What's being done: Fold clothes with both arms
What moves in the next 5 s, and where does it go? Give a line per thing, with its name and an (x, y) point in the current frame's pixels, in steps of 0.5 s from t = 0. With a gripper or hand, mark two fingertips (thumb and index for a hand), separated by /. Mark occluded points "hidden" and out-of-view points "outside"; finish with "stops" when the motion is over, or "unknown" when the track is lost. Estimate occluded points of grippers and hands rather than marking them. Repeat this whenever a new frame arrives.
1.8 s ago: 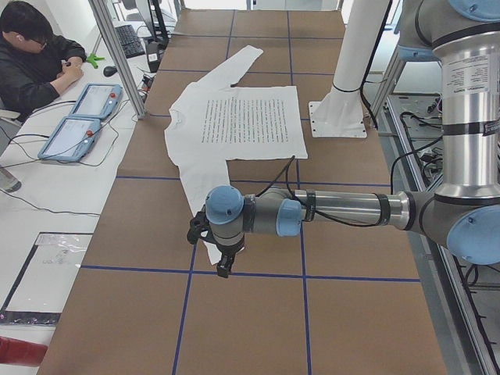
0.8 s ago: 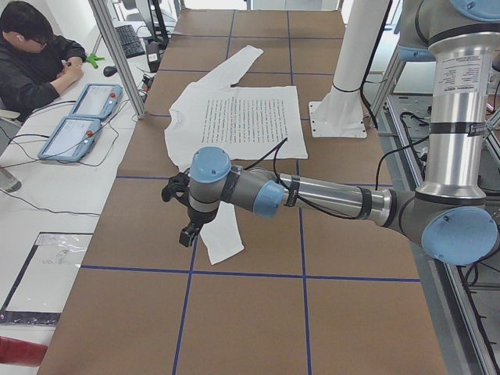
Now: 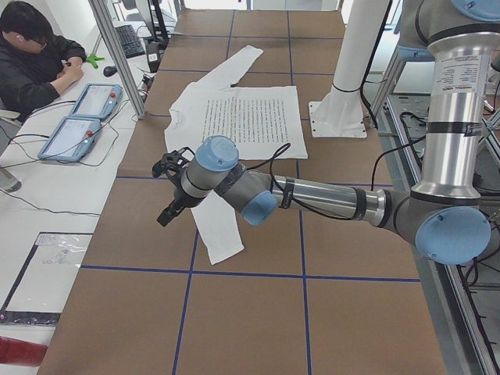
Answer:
green-handled reacher tool: (98, 43) (98, 43) (98, 43) (98, 43) (98, 43) (98, 43) (98, 43) (98, 43) (95, 40) (75, 32) (59, 30)
hand on the left: (74, 66)/(81, 69) (74, 66)/(81, 69) (74, 66)/(81, 69) (74, 66)/(81, 69) (74, 66)/(81, 69) (77, 64)/(84, 67) (87, 60)/(94, 64) (95, 56)/(102, 60) (89, 53)/(95, 57) (82, 51)/(89, 55) (78, 51)/(86, 53)
hand on the right: (66, 63)/(70, 67) (66, 63)/(70, 67) (66, 63)/(70, 67) (66, 63)/(70, 67) (66, 63)/(70, 67) (65, 64)/(68, 68) (60, 65)/(64, 70) (57, 66)/(61, 71) (59, 64)/(64, 68) (58, 65)/(58, 69) (57, 66)/(53, 71)
robot's left gripper: (165, 222)/(185, 203) (168, 224)/(188, 205) (169, 225)/(189, 205) (170, 227)/(191, 207) (170, 227)/(191, 207) (171, 227)/(191, 208) (171, 227)/(191, 207) (174, 229)/(194, 210) stops
robot's right gripper: (239, 3)/outside (241, 23)/(240, 18) (247, 40)/(246, 34) (251, 46)/(250, 40) (252, 48)/(251, 43) (252, 49)/(251, 44) (250, 50)/(250, 46) (250, 49)/(249, 47) (249, 47)/(249, 47) (243, 38)/(243, 38) (227, 35)/(227, 35)

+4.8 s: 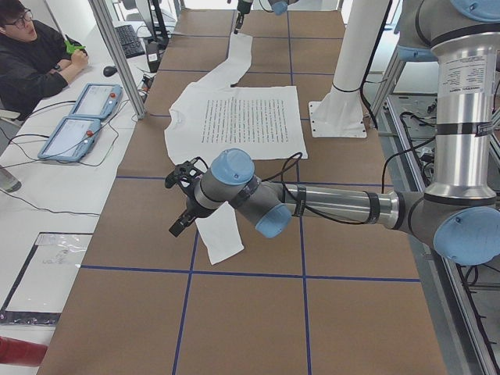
green-handled reacher tool: (59, 26) (58, 37) (58, 43) (60, 42) (63, 42) (66, 42) (67, 43) (67, 45) (61, 46) (40, 42) (19, 38)
hand on the left: (77, 51)/(85, 53) (79, 51)/(88, 53) (80, 51)/(90, 53) (82, 50)/(92, 52) (81, 48)/(90, 50) (79, 46)/(88, 47) (78, 45)/(87, 46) (79, 46)/(87, 46) (73, 48)/(79, 49) (50, 53)/(56, 55) (27, 57)/(33, 62)
hand on the right: (57, 66)/(53, 71) (57, 67)/(52, 72) (57, 67)/(52, 73) (57, 67)/(52, 73) (57, 67)/(52, 73) (57, 67)/(52, 73) (57, 67)/(52, 73) (57, 67)/(52, 73) (54, 65)/(48, 70) (44, 57)/(38, 62) (34, 50)/(27, 54)
robot's left gripper: (175, 231)/(195, 212) (176, 231)/(196, 212) (176, 234)/(196, 214) (177, 236)/(196, 216) (178, 237)/(197, 217) (178, 237)/(196, 216) (178, 232)/(196, 212) (202, 242)/(217, 221) (221, 250)/(235, 230) (229, 251)/(243, 233) (234, 251)/(246, 236)
robot's right gripper: (235, 34)/(235, 34) (216, 41)/(216, 41) (202, 75)/(202, 75) (210, 112)/(210, 111) (215, 118)/(215, 118) (212, 121)/(216, 111) (198, 91)/(203, 80) (203, 52)/(204, 44) (211, 36)/(211, 28) stops

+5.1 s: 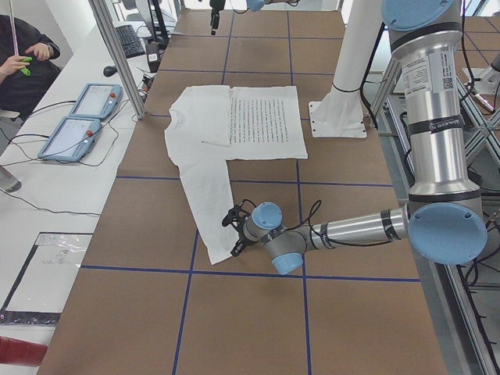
white long-sleeve printed shirt: (227, 140) (227, 140) (227, 139) (227, 138) (227, 136) (229, 132) (230, 128) (232, 125) stops
green-handled reacher tool: (16, 37) (13, 28) (11, 22) (10, 23) (9, 24) (8, 24) stops
hand on the right: (33, 48)/(26, 52) (15, 39)/(11, 39) (4, 33)/(1, 31) stops
robot's left gripper: (235, 251)/(246, 237) (236, 251)/(243, 242) (239, 245)/(239, 245) (231, 227)/(231, 226) (203, 192)/(203, 192) (180, 147)/(181, 147) (186, 105)/(186, 105) (213, 81)/(213, 81) (234, 81)/(234, 81) (243, 90)/(244, 85) (232, 107)/(238, 93)

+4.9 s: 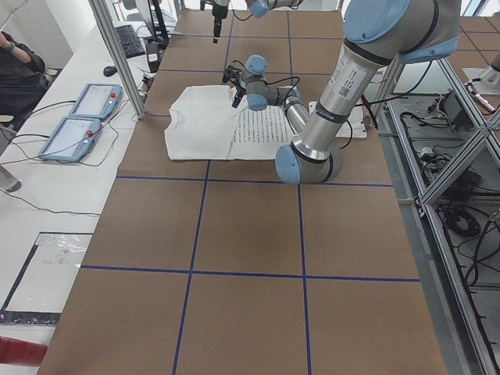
hand on the right: (2, 35)/(0, 33) (2, 35)/(0, 33) (2, 35)/(0, 33) (2, 35)/(0, 33) (2, 35)/(0, 33) (2, 35)/(0, 33) (2, 35)/(0, 33) (2, 35)/(0, 33) (3, 35)/(1, 33) (7, 31)/(4, 29) (12, 26)/(7, 23)
robot's left gripper: (234, 104)/(240, 91) (205, 123)/(216, 111) (187, 141)/(203, 130) stops
robot's right gripper: (215, 43)/(215, 34) (221, 67)/(222, 57) (225, 98)/(227, 86) (228, 112)/(230, 100) (230, 117)/(231, 104) (231, 117)/(232, 105) (232, 117)/(233, 106) (230, 112)/(230, 110) (229, 100)/(229, 99) (229, 92)/(229, 92) (227, 92)/(227, 89)

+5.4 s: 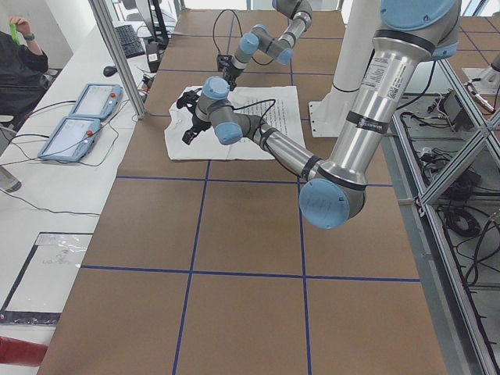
green-handled reacher tool: (14, 31) (21, 33) (24, 32) (25, 28) (24, 26) (24, 24) (24, 24) (26, 27) (28, 30) stops
hand on the right: (15, 23)/(10, 20) (16, 23)/(10, 20) (18, 22)/(12, 18) (20, 20)/(15, 15) (23, 20)/(18, 16) (26, 21)/(21, 17) (26, 21)/(21, 17) (24, 21)/(19, 16) (21, 20)/(16, 15) (21, 22)/(15, 17) (22, 24)/(16, 20)
robot's left gripper: (188, 143)/(203, 131) (214, 135)/(225, 120) (264, 132)/(269, 114) (294, 148)/(293, 131) (296, 158)/(296, 144) (298, 159)/(297, 146) (302, 159)/(302, 147) (304, 159)/(304, 147) (304, 157)/(304, 149) (303, 152)/(303, 151) (302, 141)/(302, 140)
robot's right gripper: (227, 91)/(226, 81) (241, 80)/(240, 69) (264, 74)/(264, 65) (274, 75)/(274, 66) stops

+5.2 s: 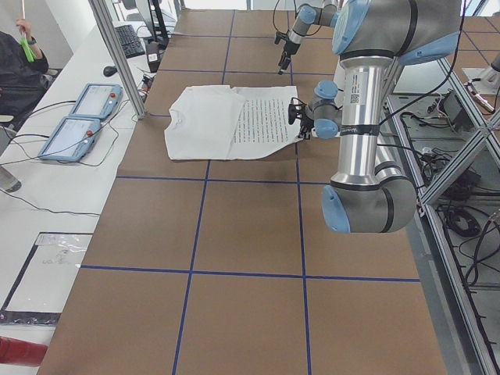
green-handled reacher tool: (24, 33) (21, 28) (19, 24) (19, 20) (22, 17) (25, 16) (26, 17) (27, 18) (27, 21) (25, 19) (22, 16)
robot's left gripper: (299, 137)/(299, 137) (293, 131)/(293, 130) (291, 127)/(291, 127) (291, 127)/(291, 127) (291, 127)/(291, 127) (291, 128)/(291, 127) (291, 127)/(291, 127) (305, 109)/(305, 109) (293, 98)/(293, 98) (250, 104)/(250, 103) (224, 113)/(224, 112)
robot's right gripper: (279, 75)/(279, 67) (286, 82)/(285, 75) (288, 88)/(288, 82) (292, 90)/(291, 84) (293, 91)/(292, 85) (293, 90)/(293, 88) (295, 83)/(295, 82) (298, 53)/(298, 53) (280, 38)/(280, 38) (249, 38)/(249, 37) (226, 50)/(227, 49)

